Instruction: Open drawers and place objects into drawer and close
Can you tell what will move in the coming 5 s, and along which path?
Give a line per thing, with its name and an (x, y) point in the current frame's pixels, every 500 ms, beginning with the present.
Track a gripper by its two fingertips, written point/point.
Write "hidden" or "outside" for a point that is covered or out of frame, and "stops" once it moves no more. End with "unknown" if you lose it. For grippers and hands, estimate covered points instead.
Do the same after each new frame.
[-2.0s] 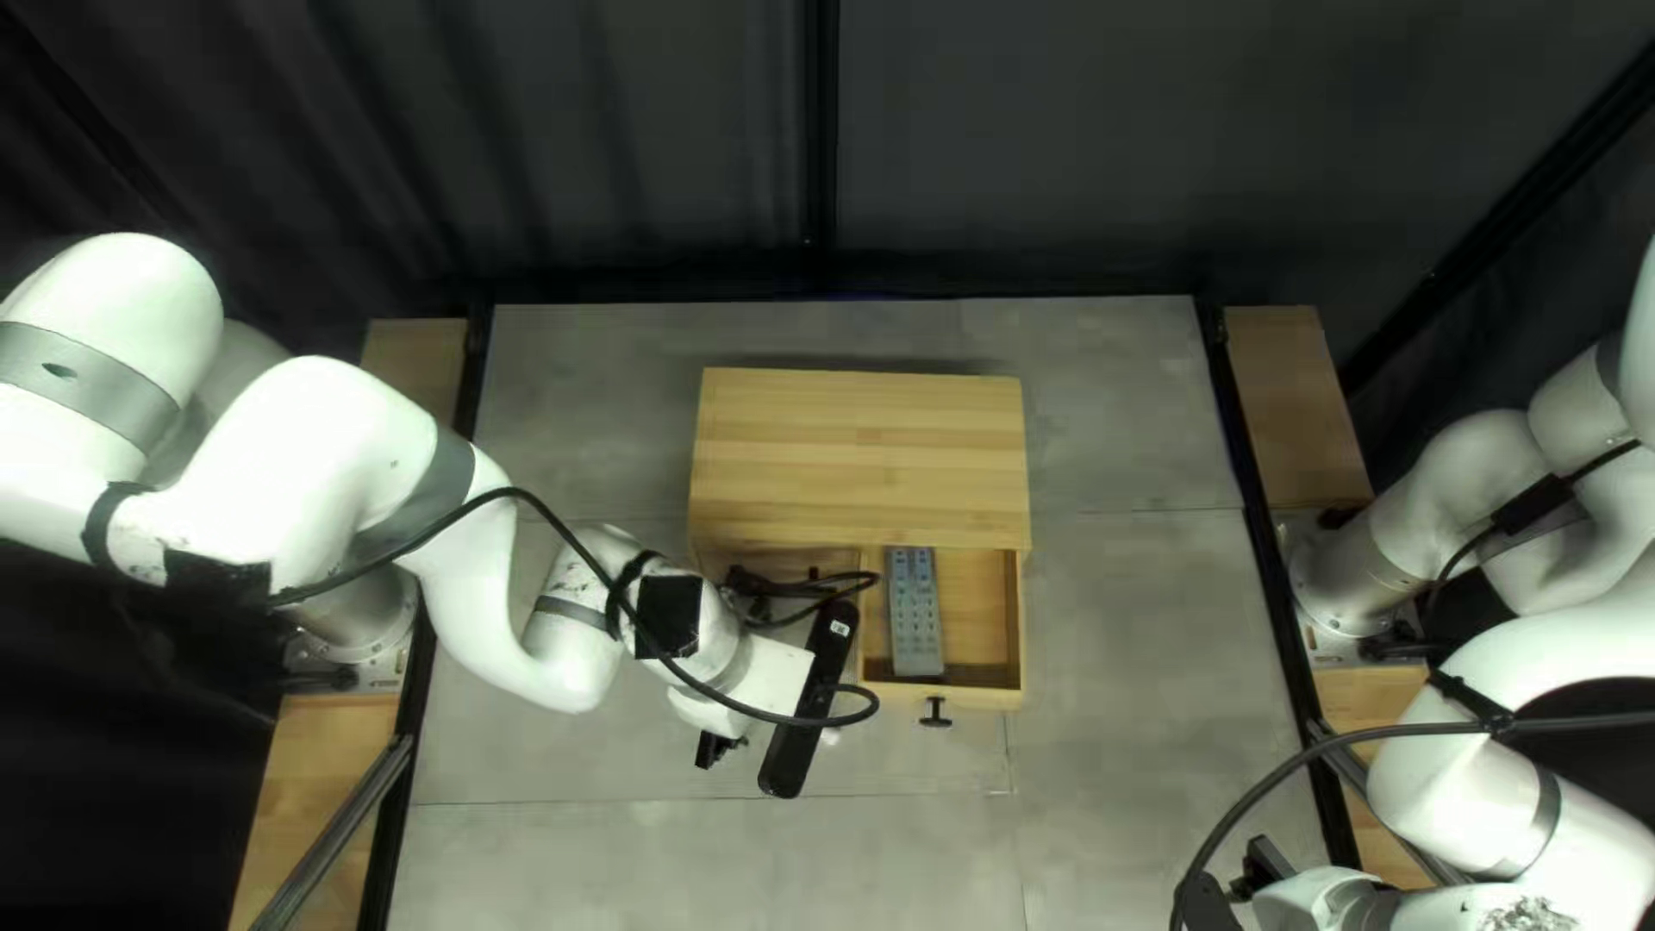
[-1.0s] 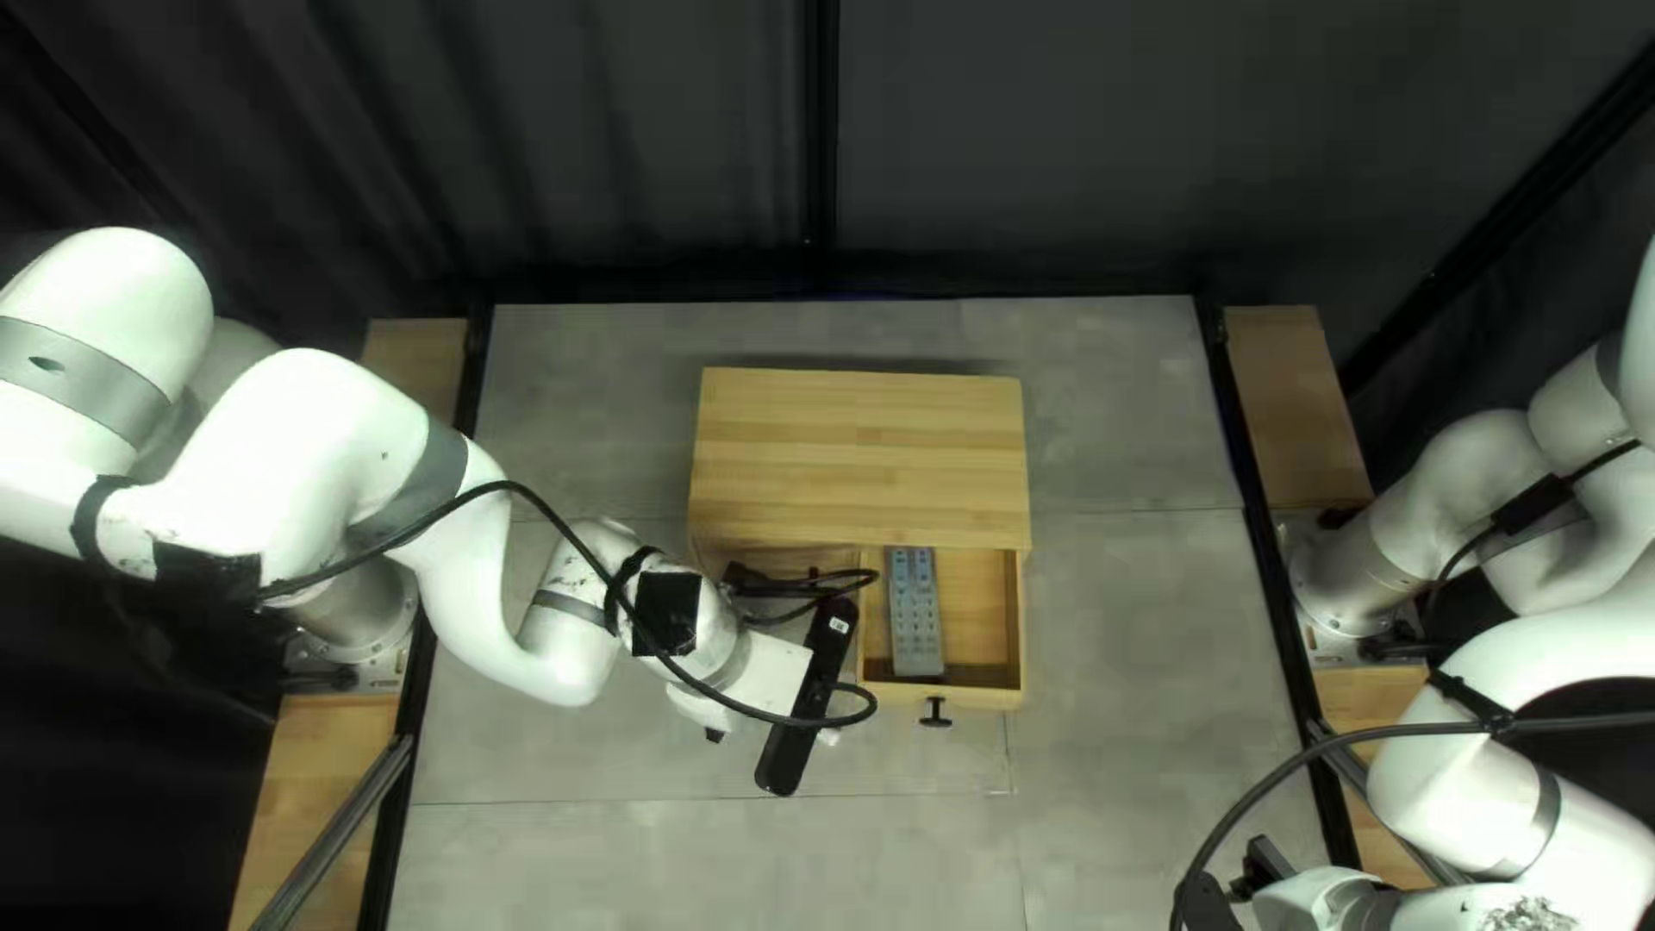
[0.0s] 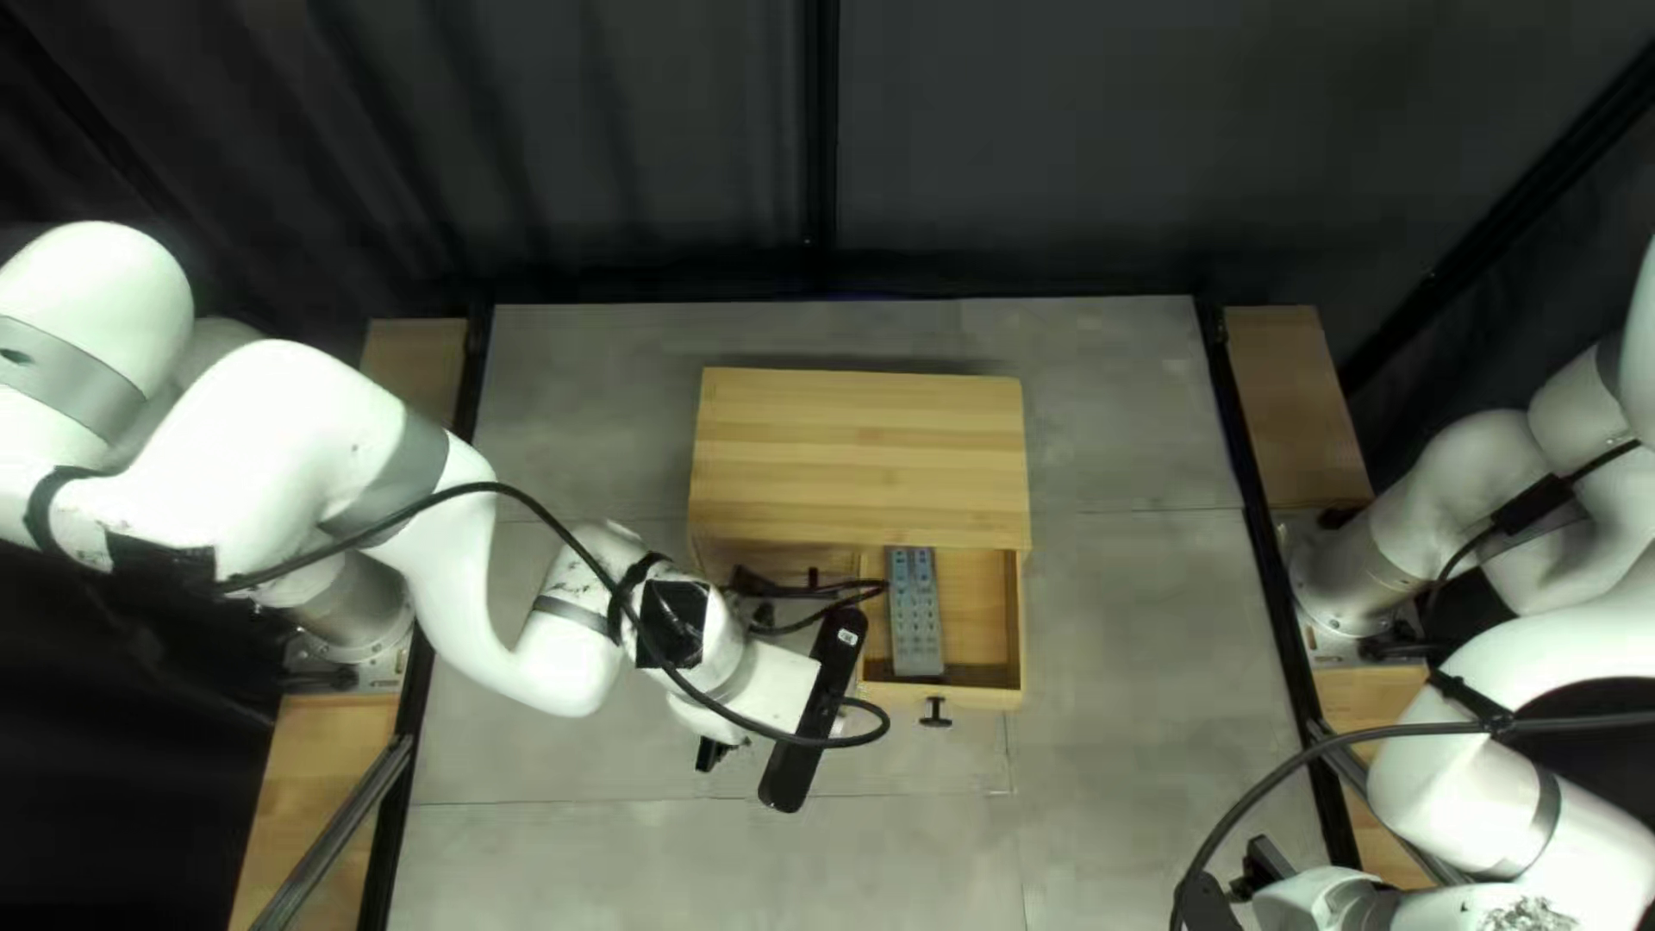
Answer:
left gripper: (734, 737)/(765, 667) (734, 730)/(763, 662) (742, 709)/(755, 680) (734, 723)/(756, 681) (727, 737)/(757, 682) (719, 752)/(758, 683) (722, 744)/(758, 677) (726, 734)/(758, 671) (735, 712)/(747, 690) (728, 719)/(736, 704) (743, 734)/(753, 719)

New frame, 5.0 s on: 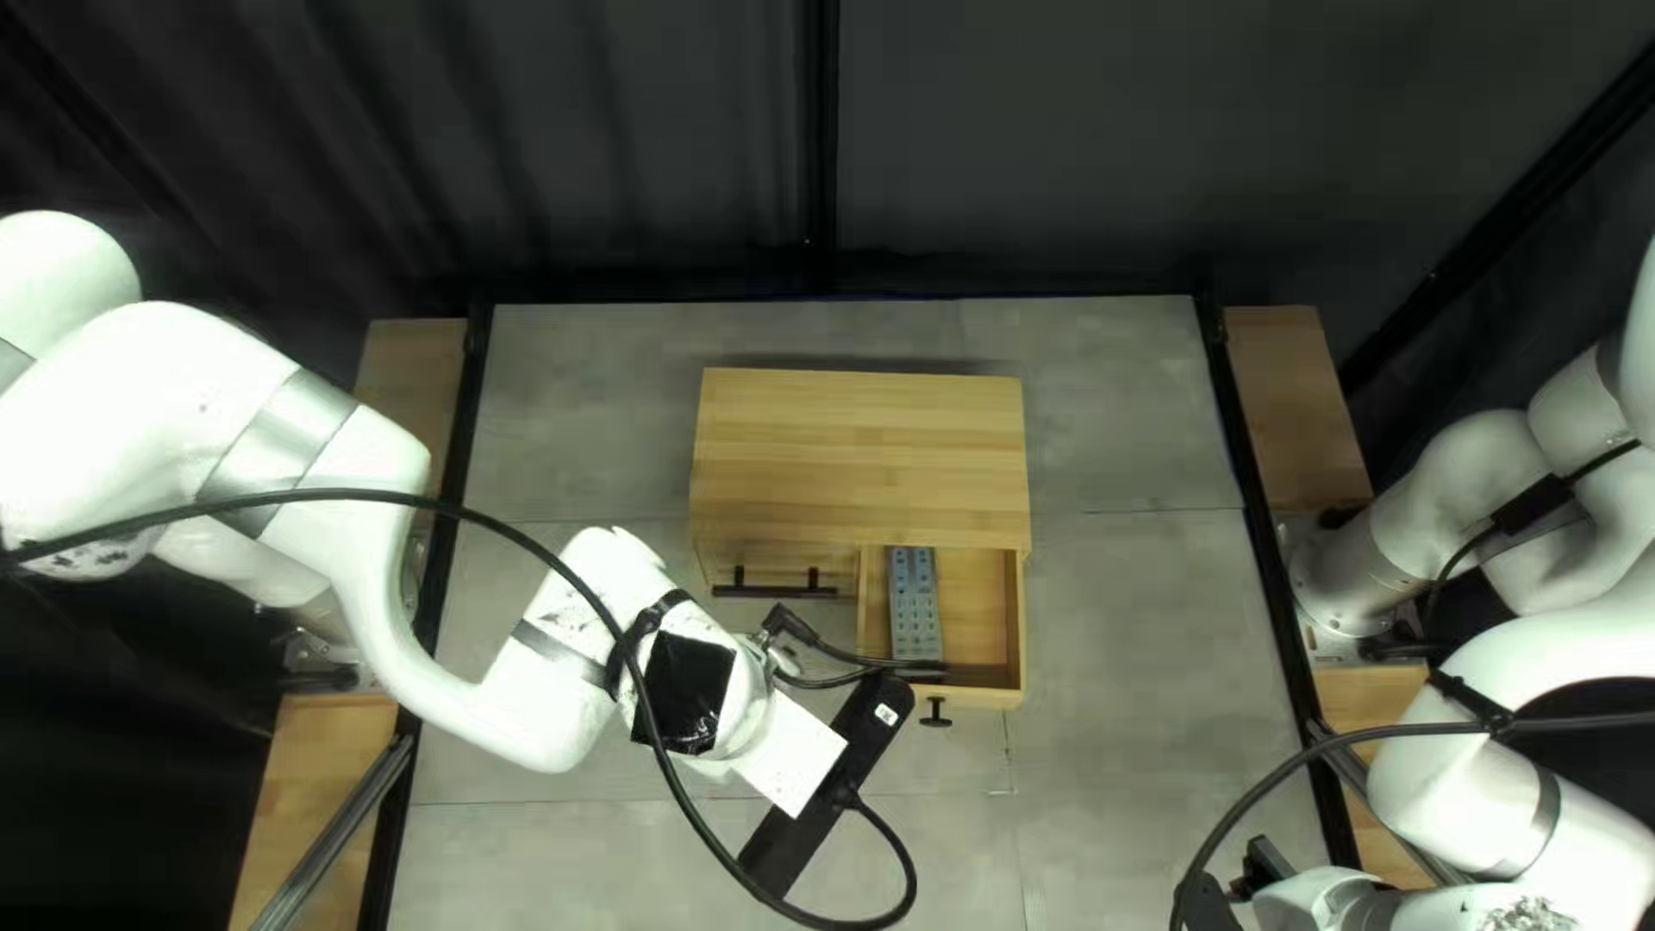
left gripper: (737, 742)/(747, 727) (807, 645)/(820, 630) (873, 617)/(884, 602) (914, 604)/(928, 583) (890, 627)/(917, 587) (866, 650)/(906, 592) (848, 667)/(897, 595) outside outside outside outside
right gripper: (1254, 843)/(1314, 897) (1254, 843)/(1314, 897) (1254, 843)/(1314, 897) (1254, 843)/(1314, 897) (1254, 843)/(1314, 897) (1254, 843)/(1314, 897) (1254, 843)/(1314, 897) (1254, 843)/(1314, 897) (1254, 843)/(1314, 897) (1254, 843)/(1314, 897) (1210, 845)/(1272, 891)

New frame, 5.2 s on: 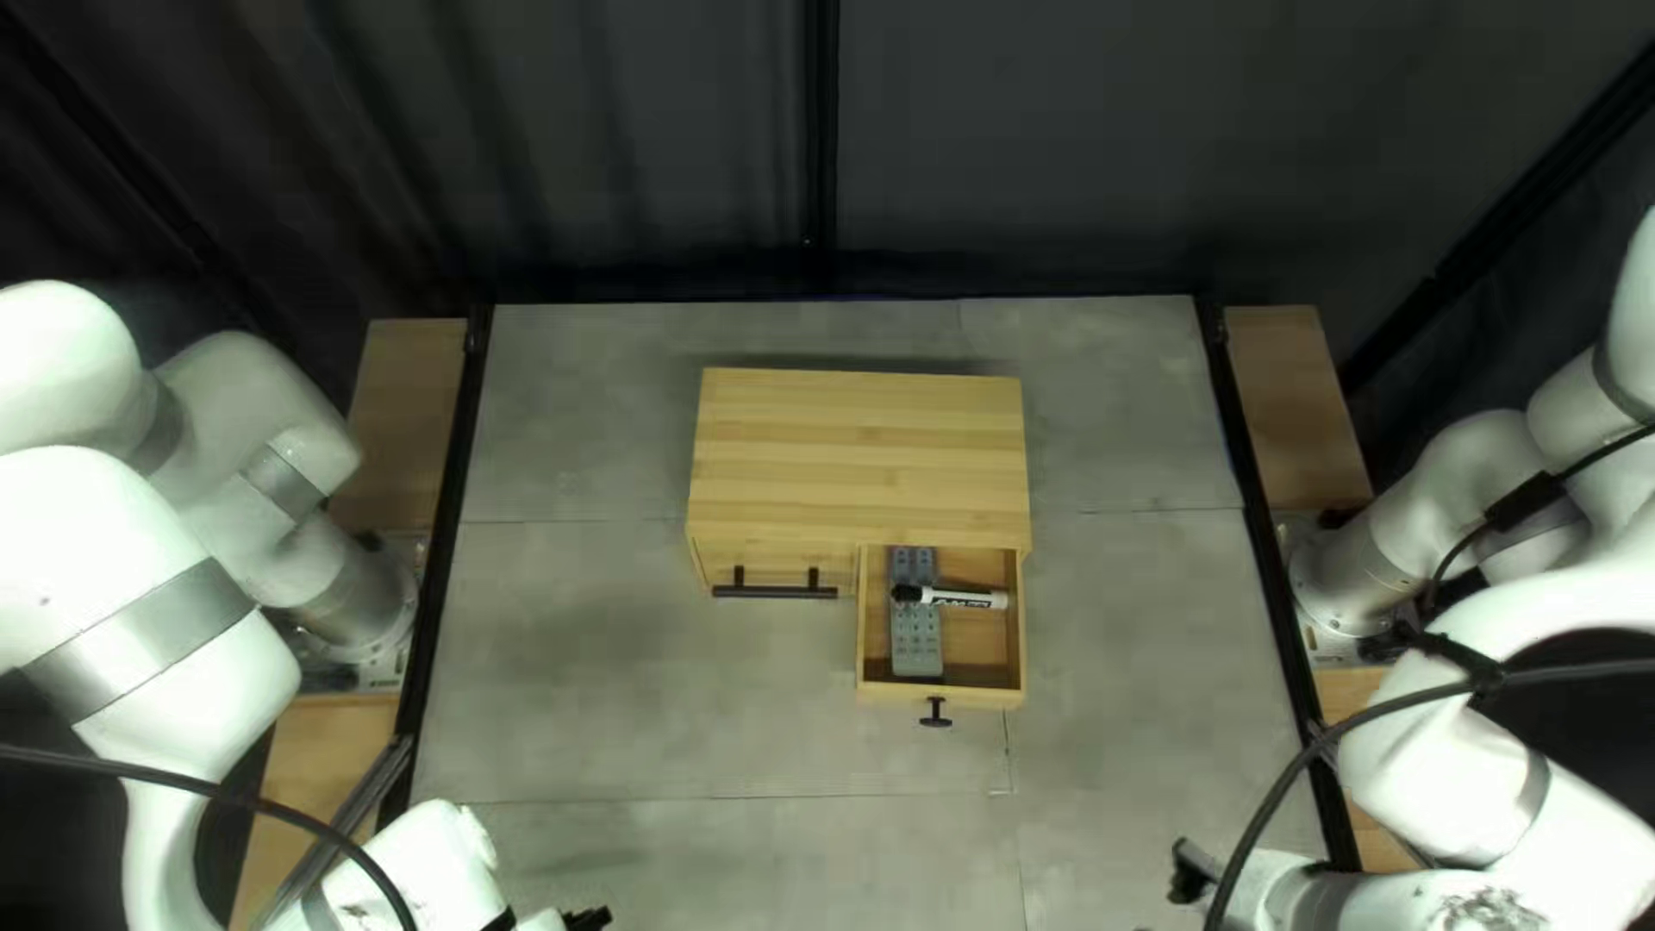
right gripper: (1182, 846)/(1246, 887) (1038, 769)/(1113, 810) (1001, 783)/(1077, 818) (965, 798)/(1042, 827) (928, 812)/(1006, 835) (911, 790)/(989, 813) (882, 755)/(962, 774) (877, 750)/(957, 768) (889, 734)/(968, 749) (898, 715)/(975, 731) (900, 708)/(977, 720)

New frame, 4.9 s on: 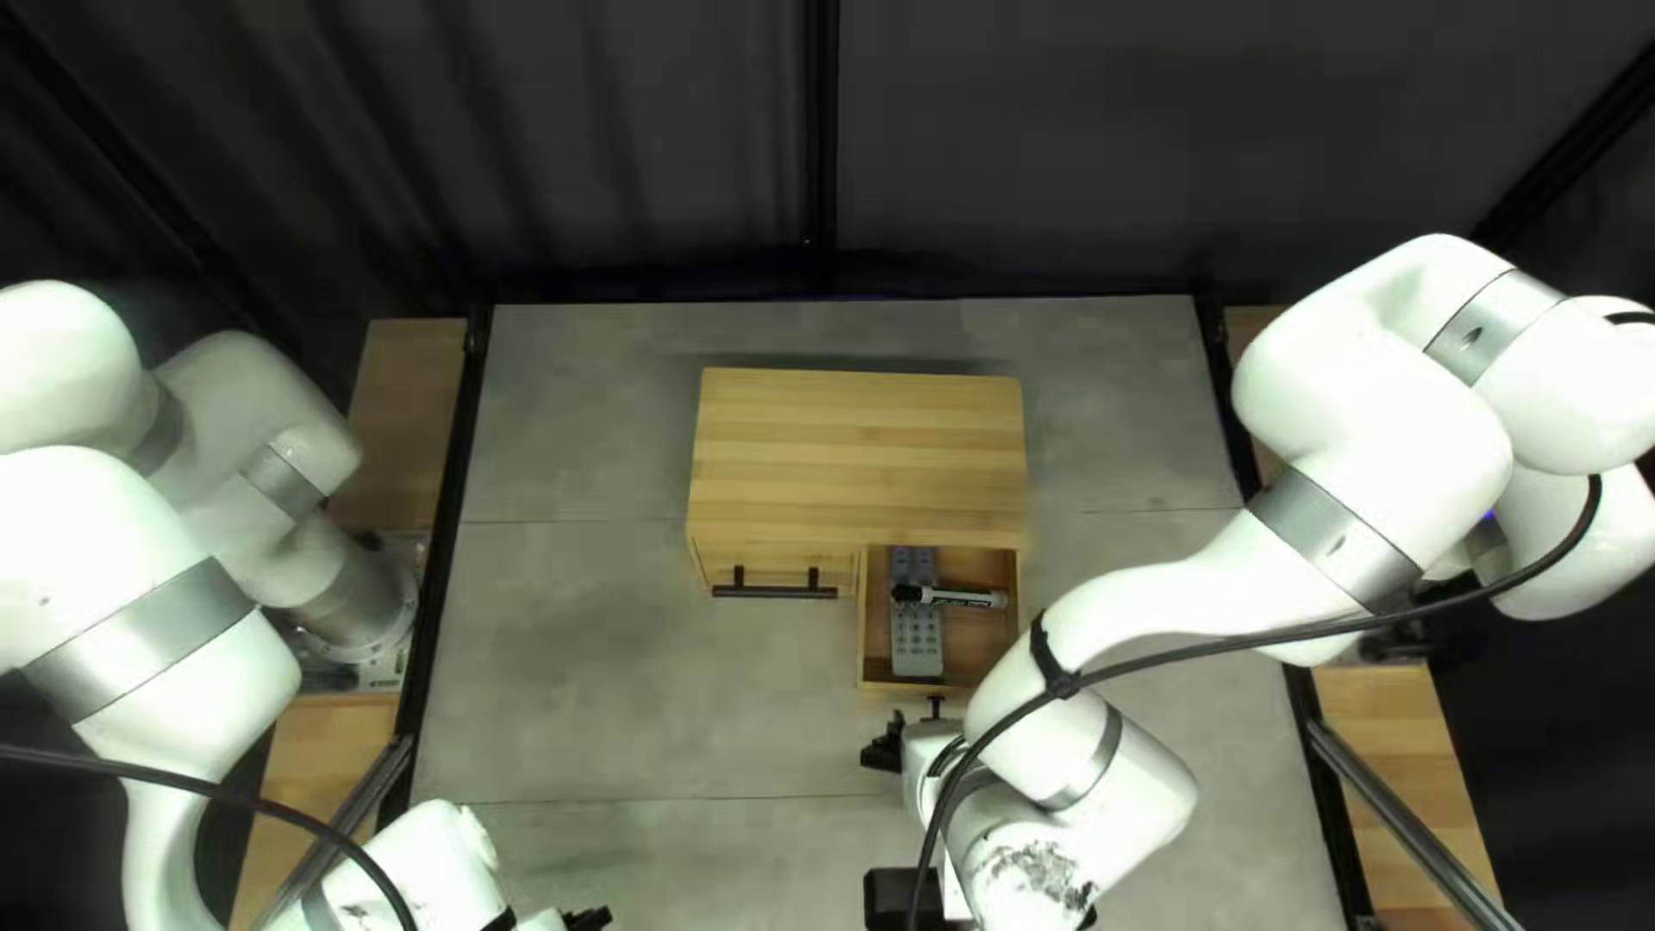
white marker with black cap: (949, 597) (949, 597) (952, 594) (951, 588) (950, 579) (948, 571) (946, 564) (946, 556) hidden hidden hidden
wooden drawer with black handle: (939, 623) (939, 623) (941, 620) (941, 614) (941, 605) (941, 597) (941, 590) (941, 576) (941, 561) (941, 538) (941, 515)
gray remote control: (913, 610) (913, 610) (916, 607) (918, 601) (918, 592) (917, 584) (915, 577) (918, 563) (918, 548) hidden hidden
right gripper: (900, 709)/(977, 722) (901, 702)/(978, 712) (906, 695)/(983, 705) (908, 688)/(986, 699) (909, 678)/(987, 688) (909, 668)/(987, 679) (908, 659)/(985, 670) (905, 646)/(982, 656) (902, 631)/(980, 639) (906, 603)/(983, 612) (909, 575)/(987, 584)

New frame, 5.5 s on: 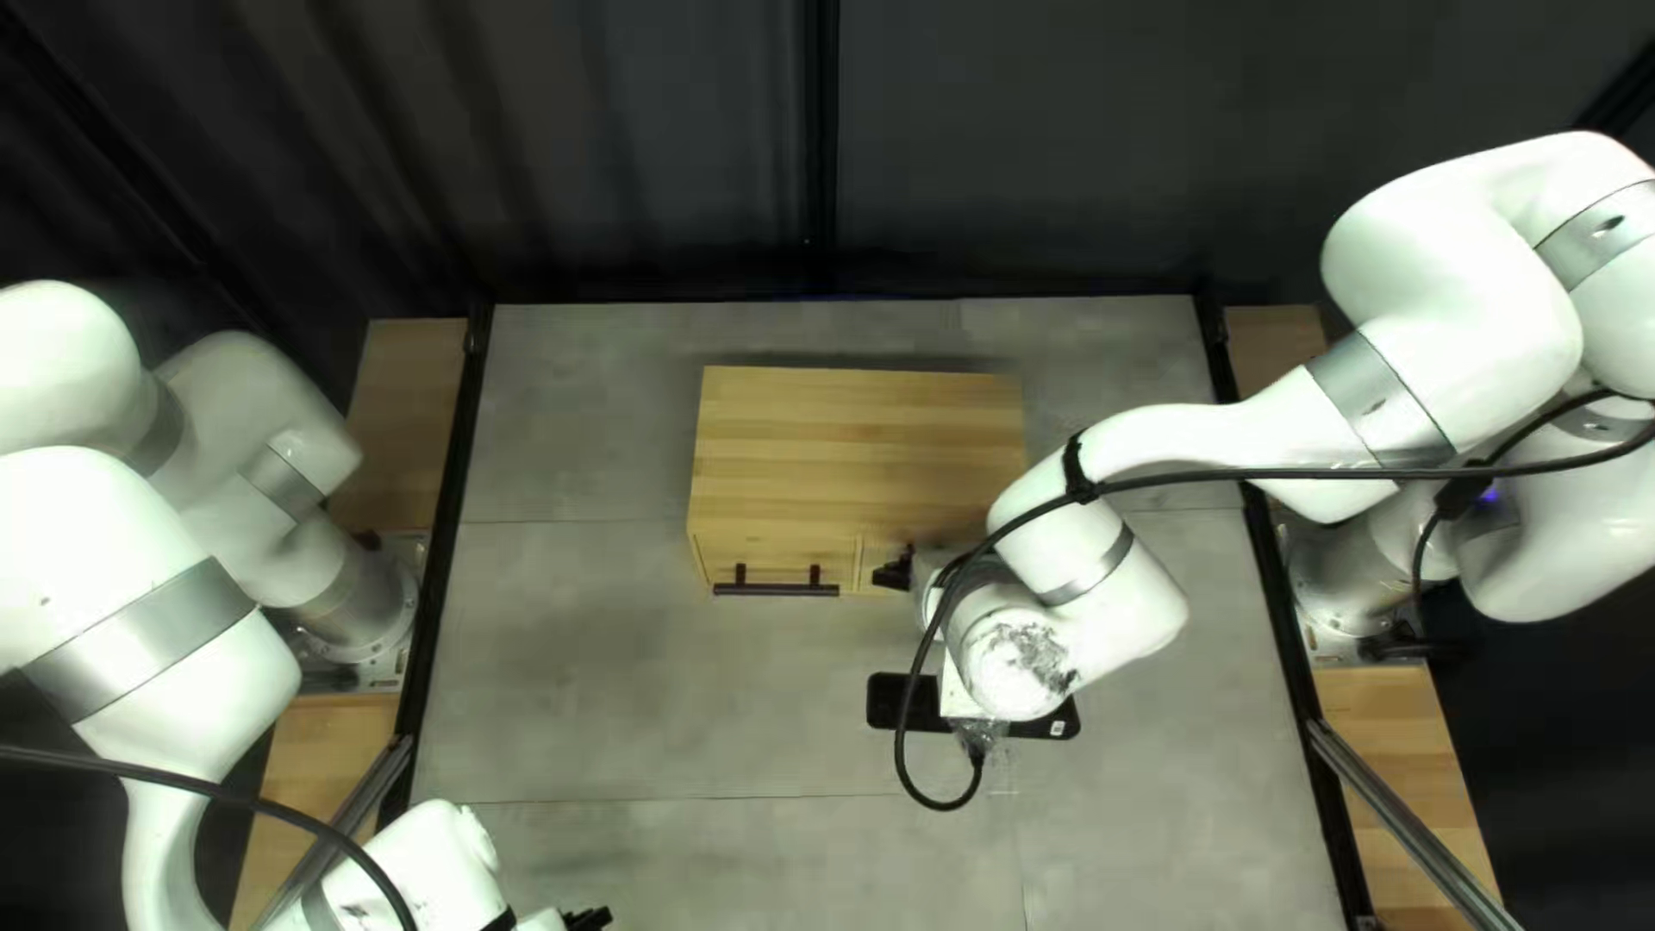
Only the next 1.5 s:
right gripper: (913, 546)/(990, 556) (916, 556)/(992, 572) (932, 549)/(999, 593) (1001, 512)/(1055, 582)

